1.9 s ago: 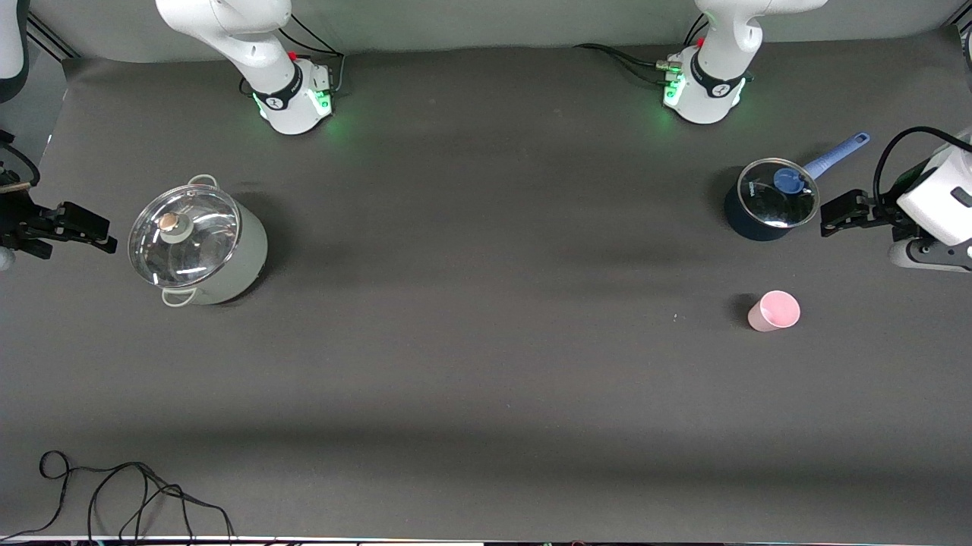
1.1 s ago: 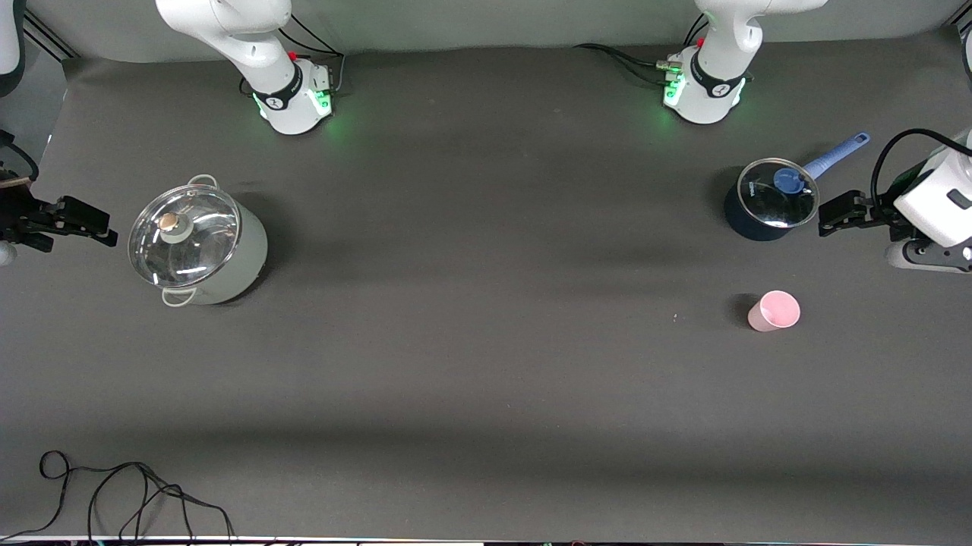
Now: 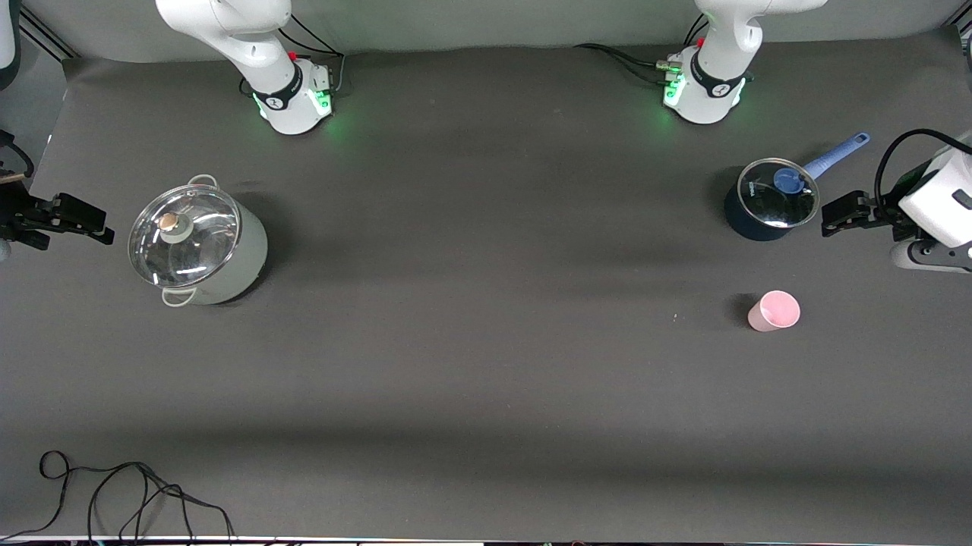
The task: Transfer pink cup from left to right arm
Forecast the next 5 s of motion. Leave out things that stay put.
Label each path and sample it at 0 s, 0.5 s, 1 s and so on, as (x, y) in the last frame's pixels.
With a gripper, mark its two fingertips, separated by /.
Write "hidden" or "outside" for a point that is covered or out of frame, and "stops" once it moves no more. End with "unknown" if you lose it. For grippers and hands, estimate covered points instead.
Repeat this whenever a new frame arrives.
pink cup: (773, 311) (773, 311) (773, 311) (773, 311) (773, 311) (773, 311) (773, 311) (772, 311) (771, 311) (766, 314) (718, 335)
robot's left gripper: (826, 230)/(892, 235) (827, 231)/(893, 235) (827, 230)/(892, 235) (874, 223)/(937, 243) (916, 243)/(961, 284) (902, 271)/(925, 318) (853, 289)/(870, 332) (794, 303)/(809, 342) (768, 301)/(781, 339) (741, 306)/(751, 339) (702, 324)/(710, 352)

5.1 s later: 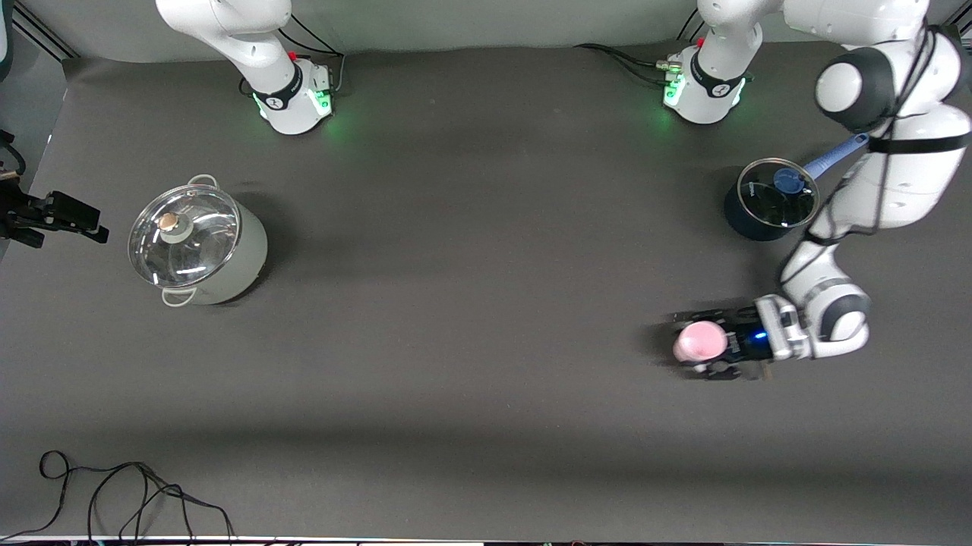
pink cup: (700, 343) (604, 377) (533, 384) (460, 368) (402, 339) (370, 310) (362, 302) (364, 306) (367, 311) stops
robot's left gripper: (675, 334)/(682, 363) (577, 375)/(588, 405) (510, 382)/(523, 414) (442, 370)/(459, 404) (371, 332)/(391, 366) (349, 311)/(369, 344) (342, 305)/(362, 338) (348, 313)/(369, 344) (352, 322)/(375, 352) stops
robot's right gripper: (44, 242)/(104, 238) (29, 228)/(84, 232) (36, 198)/(69, 230) (49, 188)/(81, 222) (66, 187)/(100, 219) (172, 181)/(208, 217) (265, 220)/(299, 261) (316, 250)/(352, 291) (325, 267)/(360, 309) (330, 271)/(365, 311) (341, 281)/(365, 309)

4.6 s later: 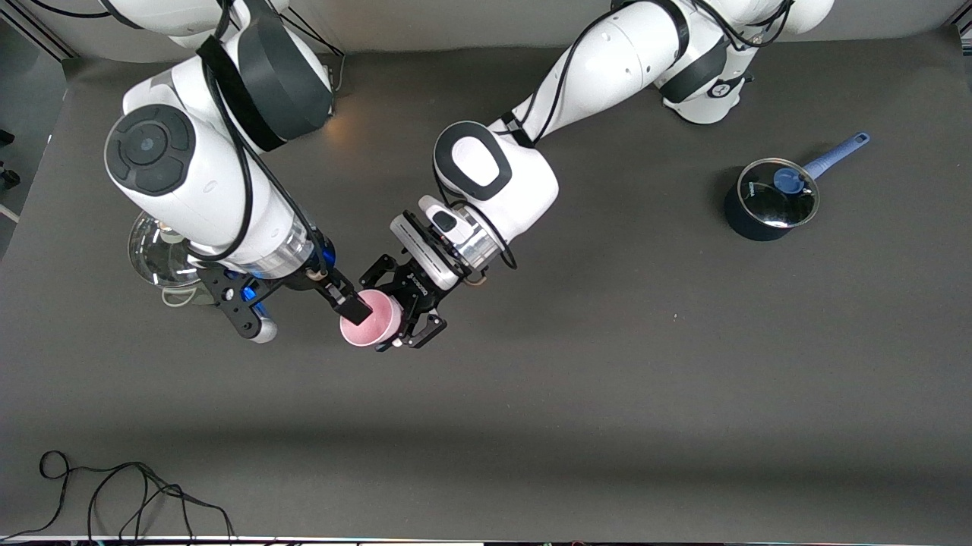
pink cup: (371, 317) (367, 313) (352, 316) (302, 333) (252, 351) (113, 357) (37, 348) (94, 371) (156, 385) (180, 389) (190, 388)
robot's left gripper: (352, 321)/(375, 352) (351, 321)/(374, 351) (347, 315)/(369, 346) (349, 310)/(383, 355) (382, 338)/(416, 386) (504, 329)/(519, 381) (657, 312)/(656, 361) (787, 289)/(803, 343) (871, 272)/(926, 320) (838, 255)/(903, 273) (833, 238)/(897, 243)
robot's right gripper: (331, 271)/(365, 312) (343, 284)/(364, 307) (355, 296)/(356, 298) (345, 303)/(346, 304) (256, 333)/(257, 335) (83, 351)/(85, 352) outside (75, 375)/(77, 375) (142, 386)/(144, 386) (172, 392)/(173, 392) (172, 393)/(182, 392)

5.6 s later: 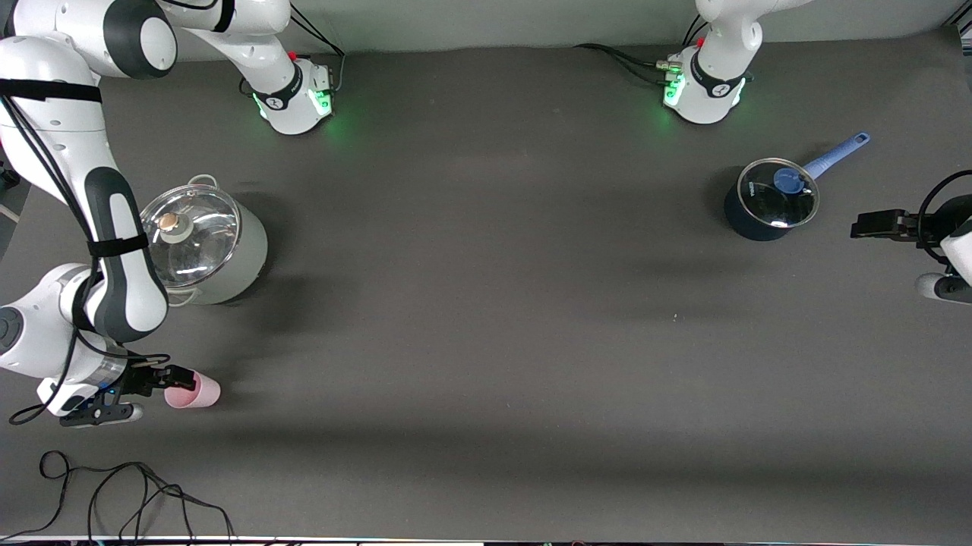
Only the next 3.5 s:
robot's left gripper: (855, 231)/(916, 241) (833, 238)/(895, 248) (807, 234)/(869, 238) (808, 242)/(870, 246) (821, 243)/(884, 249) stops
robot's right gripper: (151, 391)/(191, 386) (95, 370)/(142, 359) (47, 314)/(102, 304) (71, 278)/(126, 271) (62, 270)/(119, 265) (49, 267)/(107, 264) stops

